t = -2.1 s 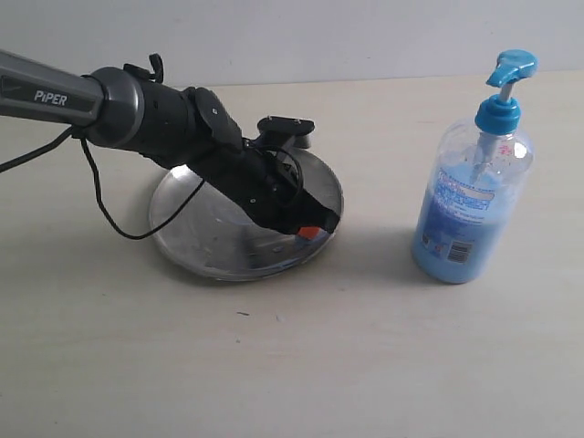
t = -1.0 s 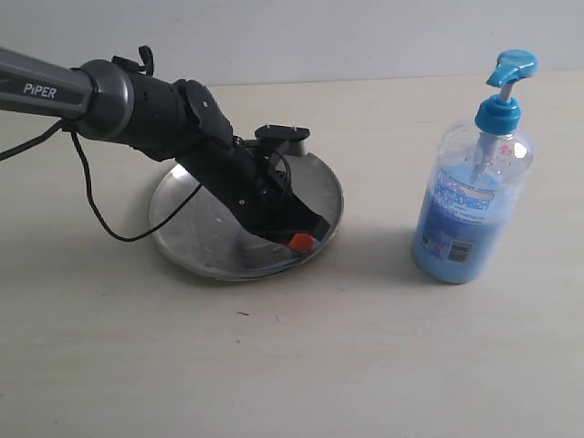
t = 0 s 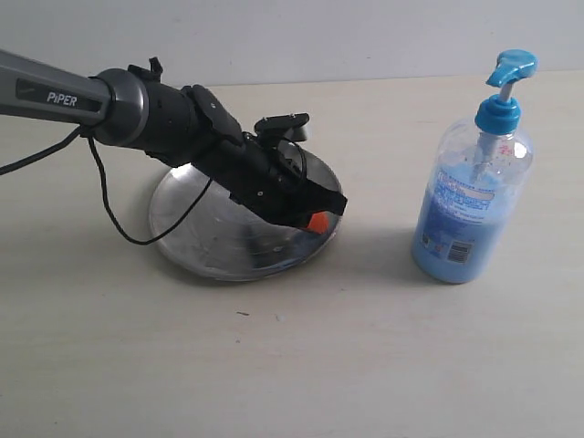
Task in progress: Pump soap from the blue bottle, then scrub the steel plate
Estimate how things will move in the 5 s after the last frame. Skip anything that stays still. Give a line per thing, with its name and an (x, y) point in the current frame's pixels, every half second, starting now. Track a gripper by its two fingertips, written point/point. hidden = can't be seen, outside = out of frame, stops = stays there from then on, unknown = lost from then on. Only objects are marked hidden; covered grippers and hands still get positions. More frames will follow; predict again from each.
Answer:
robot's left gripper: (331, 233)/(332, 233) (326, 246)/(327, 246) (293, 244)/(294, 244) (296, 254)/(296, 254) (313, 240)/(314, 241) (327, 226)/(328, 226) (326, 225)/(327, 225) (332, 243)/(333, 243) (312, 243)/(312, 243) (286, 241)/(287, 241) (279, 252)/(280, 253)

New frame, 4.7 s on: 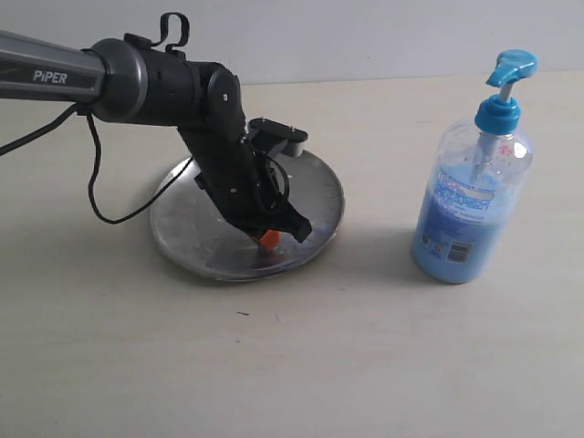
robot's left gripper: (279, 247)/(280, 247) (288, 253)/(289, 253) (304, 244)/(304, 245) (312, 237)/(312, 237) (324, 217)/(325, 218) (334, 230)/(335, 230) (322, 226)/(322, 226) (312, 230)/(313, 231) (296, 245)/(297, 246) (311, 259)/(311, 259) (325, 239)/(326, 240)

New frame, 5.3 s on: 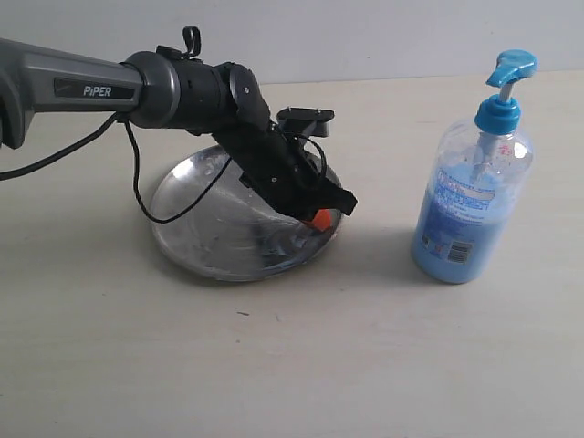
robot's left gripper: (331, 233)/(331, 233) (306, 237)/(307, 237) (303, 244)/(303, 244) (322, 233)/(323, 233) (312, 249)/(312, 249) (298, 250)/(298, 250) (296, 200)/(296, 200) (300, 128)/(300, 129) (267, 104)/(268, 105) (199, 60)/(200, 60) (44, 18)/(45, 19)

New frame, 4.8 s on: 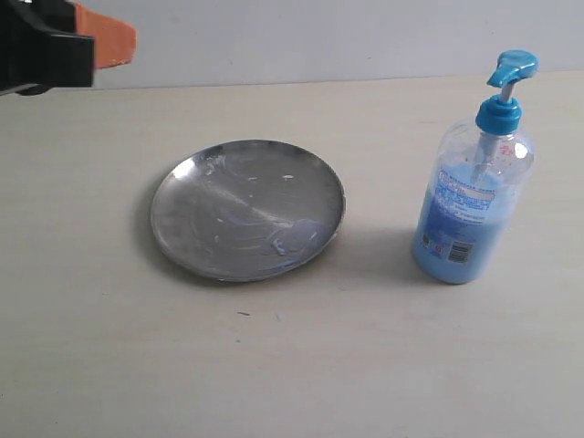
robot's left gripper: (125, 36)/(126, 36) outside outside outside outside outside outside outside outside stops

